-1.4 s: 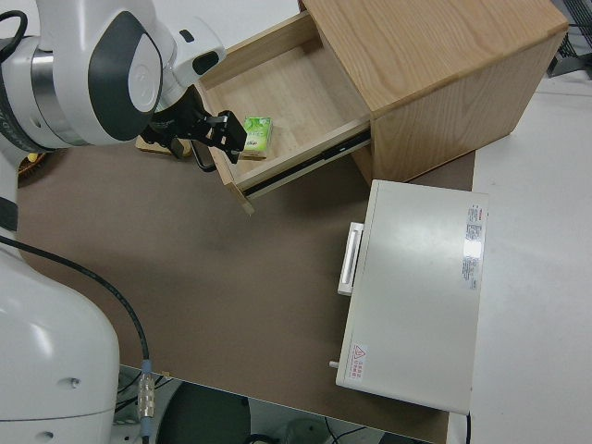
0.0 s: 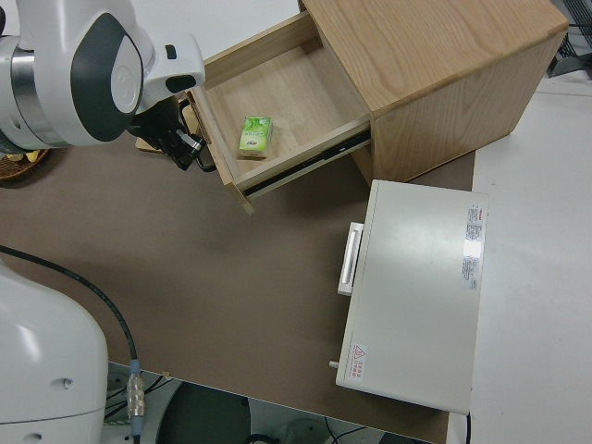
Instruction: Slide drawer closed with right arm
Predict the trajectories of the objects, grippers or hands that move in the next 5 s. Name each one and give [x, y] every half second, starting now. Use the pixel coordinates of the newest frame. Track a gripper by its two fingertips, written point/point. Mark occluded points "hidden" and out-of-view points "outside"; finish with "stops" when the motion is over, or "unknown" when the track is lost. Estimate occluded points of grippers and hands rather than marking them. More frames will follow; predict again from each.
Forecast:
wooden drawer with black handle: [276, 109] [276, 109] [276, 109] [276, 109] [276, 109] [280, 107] [284, 105] [289, 103] [307, 96] [319, 91] [329, 86]
small green tissue pack: [255, 137] [255, 137] [255, 137] [255, 137] [255, 137] [263, 133] [271, 129] [281, 125] [315, 108] hidden hidden
black robot gripper: [184, 168]/[154, 146] [174, 176]/[151, 157] [164, 184]/[148, 167] [159, 189]/[150, 175] [178, 188]/[168, 174] [189, 178]/[179, 164] [200, 168]/[190, 154] [213, 158]/[203, 145] [254, 149]/[244, 134] [283, 141]/[273, 126] [307, 134]/[298, 120]

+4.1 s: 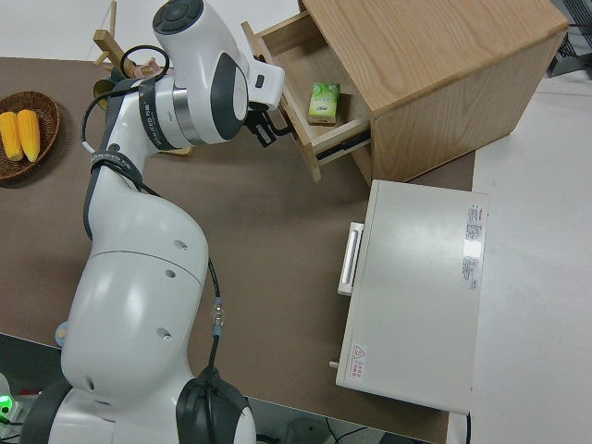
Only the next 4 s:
wooden drawer with black handle: [312, 94] [322, 89] [332, 84] [340, 80] stops
black robot gripper: [265, 146]/[255, 131] [290, 139]/[280, 125] [314, 132]/[304, 118] [329, 125]/[319, 111] [311, 119]/[298, 104] [287, 123]/[258, 109] [262, 126]/[217, 114] [253, 134]/[203, 125] [247, 141]/[194, 137]

